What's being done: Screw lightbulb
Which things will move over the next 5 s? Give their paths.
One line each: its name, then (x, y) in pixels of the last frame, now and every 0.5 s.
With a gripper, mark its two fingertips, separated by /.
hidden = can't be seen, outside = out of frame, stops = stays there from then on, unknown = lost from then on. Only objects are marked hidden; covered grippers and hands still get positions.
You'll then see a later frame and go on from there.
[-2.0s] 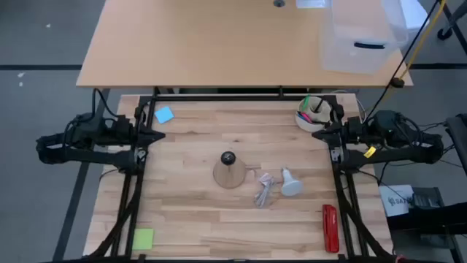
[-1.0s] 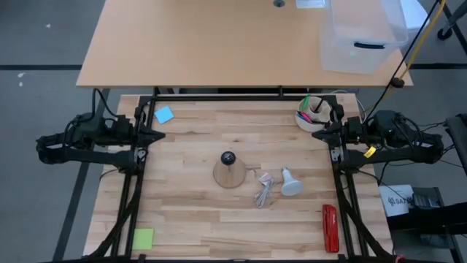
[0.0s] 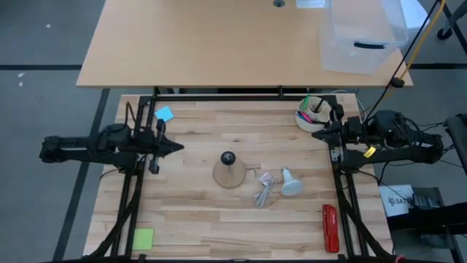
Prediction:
robot's left gripper: (185, 147)/(185, 147) (188, 156)/(188, 156) (192, 153)/(192, 153) (191, 150)/(191, 150) (209, 145)/(208, 150) (240, 150)/(239, 162) (259, 154)/(258, 166) (270, 159)/(267, 170) (282, 150)/(279, 161) (287, 149)/(282, 158) (289, 158)/(285, 167)
robot's right gripper: (311, 135)/(311, 135) (291, 142)/(291, 142) (278, 153)/(278, 153) (272, 155)/(272, 155) (272, 154)/(272, 154) (273, 158)/(273, 158) (275, 158)/(275, 158) (296, 135)/(296, 135) (305, 130)/(305, 130) (304, 131)/(304, 131) (302, 140)/(302, 140)

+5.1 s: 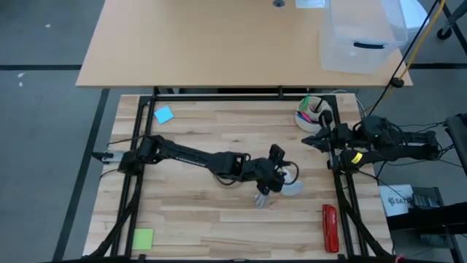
robot's left gripper: (289, 162)/(285, 171) (276, 160)/(275, 167) (264, 156)/(264, 156) (268, 159)/(268, 159) (262, 156)/(262, 156) (227, 140)/(227, 140) (219, 160)/(219, 160) (217, 163)/(217, 163) stops
robot's right gripper: (301, 142)/(301, 142) (290, 148)/(290, 148) (286, 154)/(286, 148) (284, 153)/(287, 145) (284, 154)/(289, 147) (286, 160)/(292, 154) (285, 163)/(291, 158) (286, 169)/(293, 166) (284, 175)/(292, 171) (283, 179)/(290, 175) (284, 179)/(292, 176)

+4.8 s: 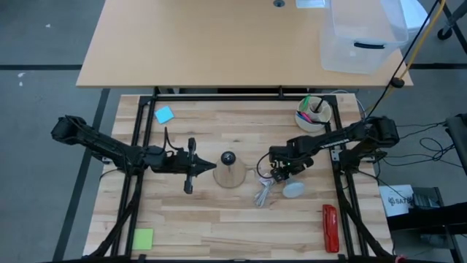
white lightbulb: (293, 186) (294, 185) (296, 184) (287, 176) (277, 154) (274, 150) (275, 149) (276, 148) (276, 147) (276, 145) (274, 143)
lamp with round wooden base and black socket: (229, 170) (229, 170) (229, 170) (229, 170) (229, 170) (229, 170) (231, 170) (235, 169) (242, 167) stops
robot's left gripper: (217, 165)/(217, 165) (217, 166)/(217, 166) (217, 166)/(217, 166) (217, 166)/(217, 166) (217, 164)/(217, 164) (216, 162)/(216, 162) (215, 175)/(215, 175) (225, 169)/(225, 169) (234, 164)/(234, 164) (228, 148)/(228, 148) (227, 129)/(229, 137)
robot's right gripper: (284, 179)/(291, 175) (286, 179)/(292, 176) (285, 178)/(290, 175) (273, 169)/(278, 166) (260, 149)/(263, 144) (256, 145)/(259, 139) (256, 146)/(259, 140) (257, 146)/(259, 140) (259, 145)/(262, 138) (259, 144)/(261, 137) (253, 137)/(255, 130)

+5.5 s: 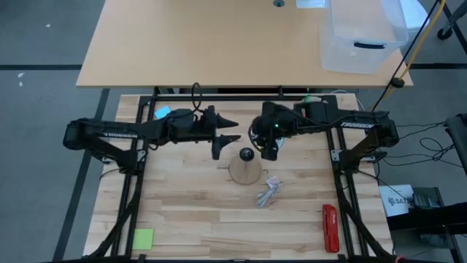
white lightbulb: (272, 141) (271, 142) (269, 142) (267, 140) (264, 136) (263, 131) (263, 128) (263, 125) (264, 125) (265, 126) (266, 129)
robot's left gripper: (238, 123)/(240, 135) (244, 124)/(246, 133) (247, 126)/(249, 135) (247, 127)/(249, 135) (246, 126)/(249, 134) (246, 126)/(248, 132) (246, 125)/(248, 131) (246, 126)/(249, 132) (250, 127)/(253, 133) (251, 128)/(253, 133) (252, 131)/(253, 136)
robot's right gripper: (252, 140)/(253, 132) (252, 142)/(253, 133) (252, 141)/(252, 133) (249, 140)/(249, 132) (248, 137)/(248, 129) (246, 135)/(246, 127) (246, 131)/(245, 123) (245, 128)/(245, 120) (246, 128)/(246, 120) (247, 130)/(247, 123) (247, 134)/(248, 125)

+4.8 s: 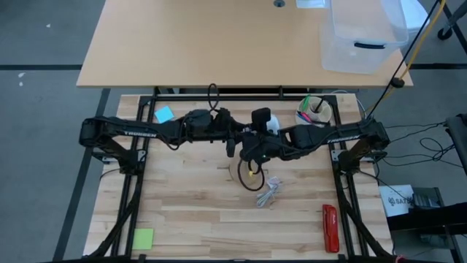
white lightbulb: (266, 128) (267, 130) (267, 131) (268, 130) (268, 132) (270, 128) (268, 128) (266, 130) (260, 131) (245, 128) (229, 124)
robot's left gripper: (251, 130)/(253, 135) (252, 130)/(253, 136) (252, 130)/(254, 135) (253, 130)/(254, 136) (253, 132)/(254, 138) (255, 128)/(256, 134) (255, 121)/(255, 128) (250, 124)/(248, 132) (248, 128)/(245, 136) (237, 119)/(234, 128) (211, 114)/(208, 124)
robot's right gripper: (247, 133)/(247, 125) (249, 138)/(250, 125) (252, 144)/(254, 131) (258, 142)/(260, 130) (256, 153)/(259, 140) (260, 164)/(267, 150) (265, 170)/(276, 158) (263, 156)/(276, 146) (258, 157)/(269, 146) (235, 176)/(241, 160) (230, 159)/(237, 139)

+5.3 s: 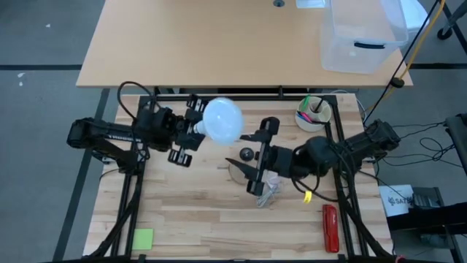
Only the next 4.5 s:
white lightbulb: (220, 121) (229, 127) (235, 125) (242, 125) (242, 126) (242, 130) (243, 135) (244, 138) (241, 137) (237, 136)
robot's left gripper: (210, 123)/(207, 134) (214, 129)/(212, 140) (222, 126)/(220, 137) (229, 126)/(227, 136) (232, 127)/(230, 140) (234, 131)/(231, 144) (237, 137)/(235, 150) (235, 140)/(233, 152) (217, 131)/(216, 143) (199, 125)/(199, 137)
robot's right gripper: (227, 154)/(233, 133) (225, 148)/(228, 127) (224, 140)/(227, 120) (226, 135)/(228, 115) (225, 133)/(226, 120) (224, 137)/(226, 124) (227, 142)/(230, 129) (229, 142)/(233, 130) stops

